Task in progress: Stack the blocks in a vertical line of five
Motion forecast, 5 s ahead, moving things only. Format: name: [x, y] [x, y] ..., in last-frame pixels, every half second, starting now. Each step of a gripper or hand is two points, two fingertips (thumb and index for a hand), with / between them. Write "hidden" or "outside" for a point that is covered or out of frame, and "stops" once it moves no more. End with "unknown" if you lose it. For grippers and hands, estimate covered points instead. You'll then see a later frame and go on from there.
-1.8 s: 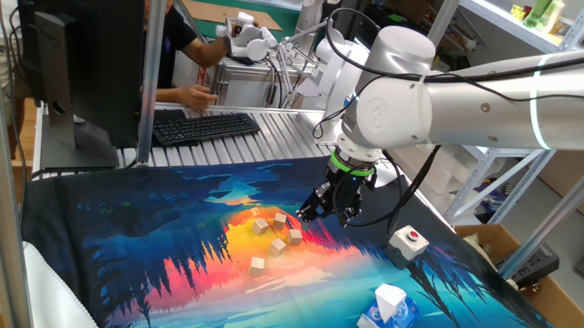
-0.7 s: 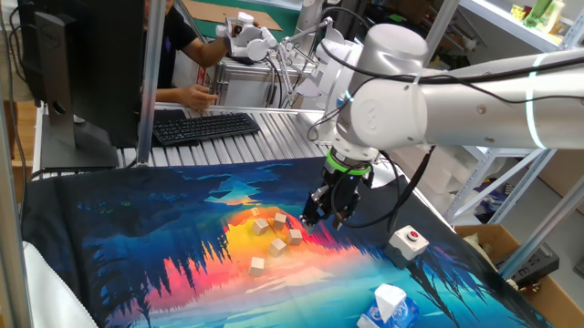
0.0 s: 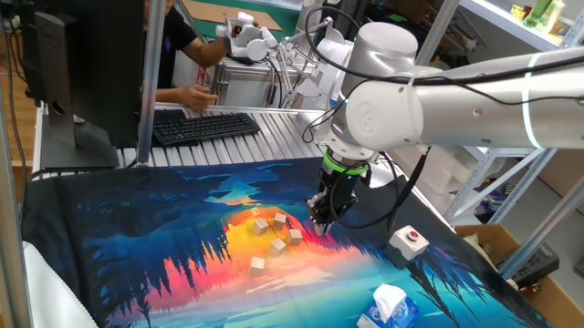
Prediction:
hand on the left: [210, 89]/[218, 97] [209, 89]/[218, 97] [210, 87]/[219, 96] [214, 77]/[228, 89] [223, 63]/[239, 77] [230, 52]/[247, 69] [229, 52]/[246, 69] [230, 52]/[247, 70] [229, 53]/[247, 71] [219, 67]/[233, 81] [209, 80]/[219, 90]
hand on the right: [238, 29]/[256, 24] [238, 32]/[257, 27] [238, 34]/[258, 31] [236, 36]/[256, 32] [234, 37]/[253, 34] [232, 38]/[251, 35] stops
gripper: [316, 233]/[326, 230] [321, 231]/[321, 231] [321, 234]/[321, 234] [313, 233]/[313, 233] [306, 232]/[306, 232] [303, 225]/[303, 225] [300, 222]/[300, 222] [295, 224]/[303, 223] [291, 226]/[309, 221] stops

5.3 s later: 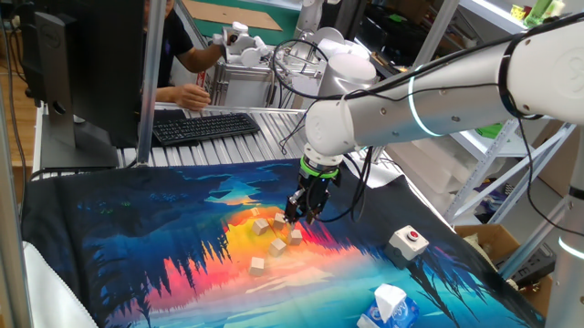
hand on the left: [203, 88]/[210, 96] [203, 88]/[210, 95] [203, 88]/[209, 95] [203, 88]/[209, 95] [203, 88]/[209, 95] [203, 88]/[210, 95] [203, 86]/[210, 94] [221, 66]/[233, 82] [240, 47]/[257, 68] stops
hand on the right: [232, 38]/[248, 36] [235, 35]/[253, 32] [242, 33]/[259, 31] [247, 35]/[262, 33] stops
gripper: [291, 228]/[308, 222] [294, 227]/[303, 224] [299, 226]/[299, 226] [299, 226]/[299, 226] [299, 226]/[299, 226] [299, 226]/[299, 226] [298, 226]/[298, 226] stops

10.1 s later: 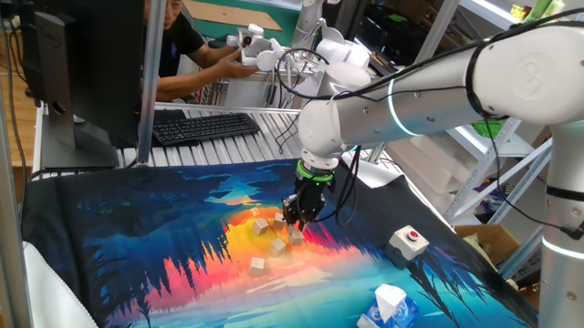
wooden block: [296, 238] [291, 236] [286, 234] [282, 234] [280, 235] stops
hand on the left: [241, 50]/[258, 67] [238, 48]/[256, 66] [234, 46]/[253, 64] stops
gripper: [291, 231]/[300, 229] [286, 230]/[294, 228] [281, 228]/[290, 226] [276, 228]/[284, 225] [274, 230]/[282, 227] [273, 231]/[281, 228] [274, 233]/[282, 230] [274, 233]/[283, 230] stops

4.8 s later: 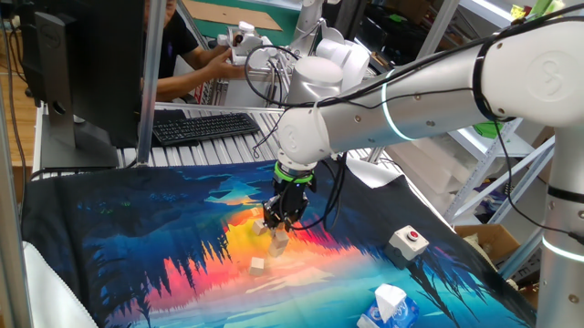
gripper: [273, 234]/[286, 230] [273, 231]/[288, 228] [270, 227]/[291, 224] [270, 219]/[291, 218] [271, 212]/[291, 213] [270, 209]/[290, 212] [270, 208]/[291, 211] [273, 211]/[292, 214] [273, 214]/[293, 218] [274, 218]/[294, 223] [276, 219]/[292, 223]

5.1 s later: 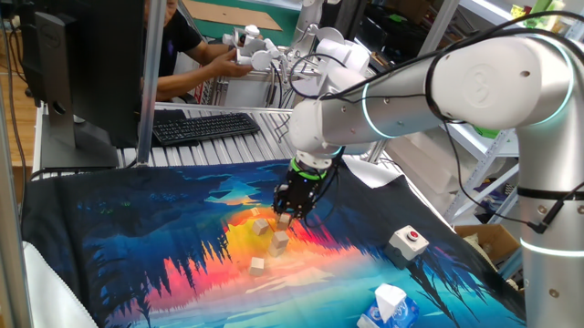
gripper: [278, 220]/[290, 223] [279, 220]/[288, 222] [279, 217]/[288, 218] [278, 215]/[287, 215] [278, 212]/[286, 211] [279, 216]/[287, 214] [280, 221]/[288, 219] [280, 224]/[288, 222] [279, 226]/[288, 224] stops

